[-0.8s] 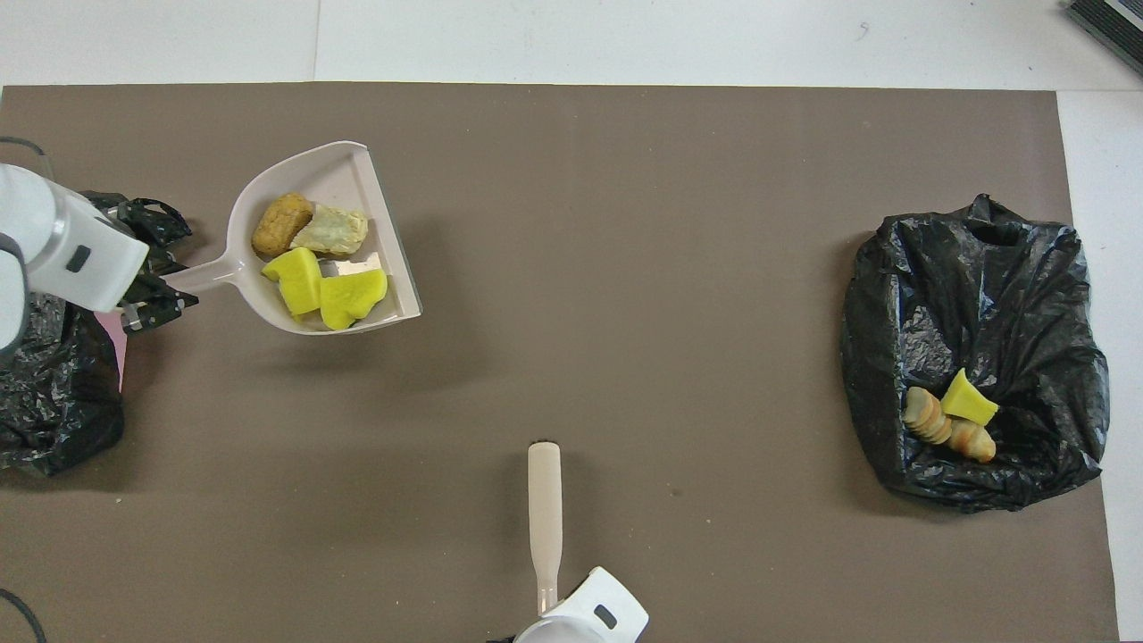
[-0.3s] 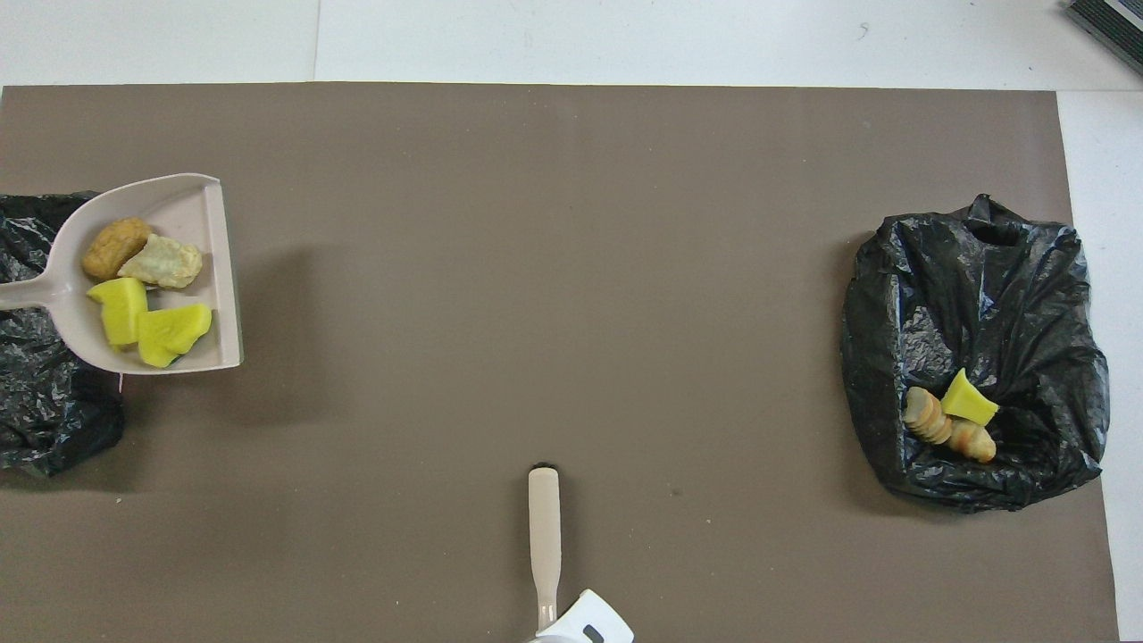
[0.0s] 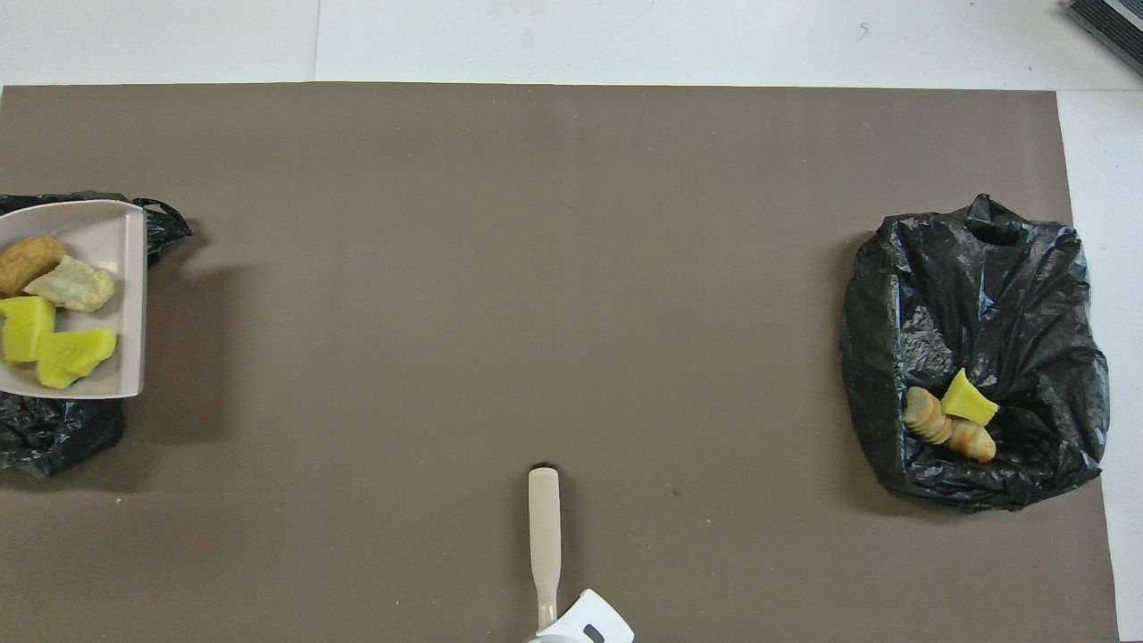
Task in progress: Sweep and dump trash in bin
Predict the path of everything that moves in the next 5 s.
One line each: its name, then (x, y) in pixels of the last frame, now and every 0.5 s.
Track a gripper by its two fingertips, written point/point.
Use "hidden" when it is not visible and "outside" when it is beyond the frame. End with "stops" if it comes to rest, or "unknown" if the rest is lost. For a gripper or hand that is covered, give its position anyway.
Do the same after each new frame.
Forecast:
beige dustpan: (46, 300) (1, 318) hidden hidden hidden (4, 273) (81, 243) (209, 231) (338, 245) (386, 252) (477, 261)
pale cream lump: (73, 284) (10, 300) (18, 310) hidden hidden hidden hidden hidden hidden hidden hidden
yellow sponge chunk: (25, 327) hidden hidden (2, 334) hidden hidden hidden hidden hidden hidden hidden
yellow sponge chunk: (75, 355) (5, 362) hidden (14, 368) (4, 356) (4, 355) (4, 355) (4, 355) hidden hidden (4, 355)
robot's left gripper: outside outside outside outside outside outside outside (150, 335)/(123, 325) (298, 343)/(272, 335) (411, 348)/(388, 342) (474, 348)/(452, 344)
robot's right gripper: outside (576, 615)/(518, 610) (593, 511)/(519, 497) (659, 413)/(577, 397) (793, 349)/(700, 339) (914, 352)/(812, 333) (994, 339)/(887, 322) (1020, 324)/(913, 306) (1022, 316)/(915, 298) (1043, 314)/(936, 293) (1041, 311)/(934, 296)

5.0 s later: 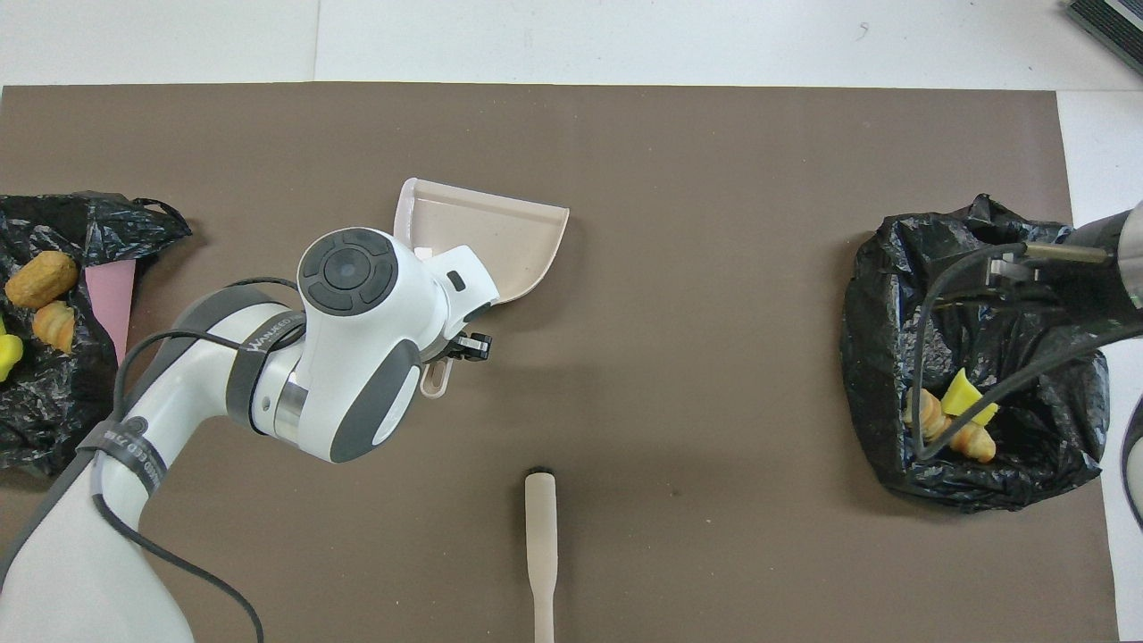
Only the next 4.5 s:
beige dustpan: (477, 261) (519, 287) stops
robot's left gripper: (474, 348)/(452, 344) (516, 369)/(494, 366) (518, 353)/(460, 353) (417, 263)/(345, 276) (288, 239)/(209, 246) (196, 283)/(105, 282) (165, 295)/(68, 286) (150, 304)/(55, 286) stops

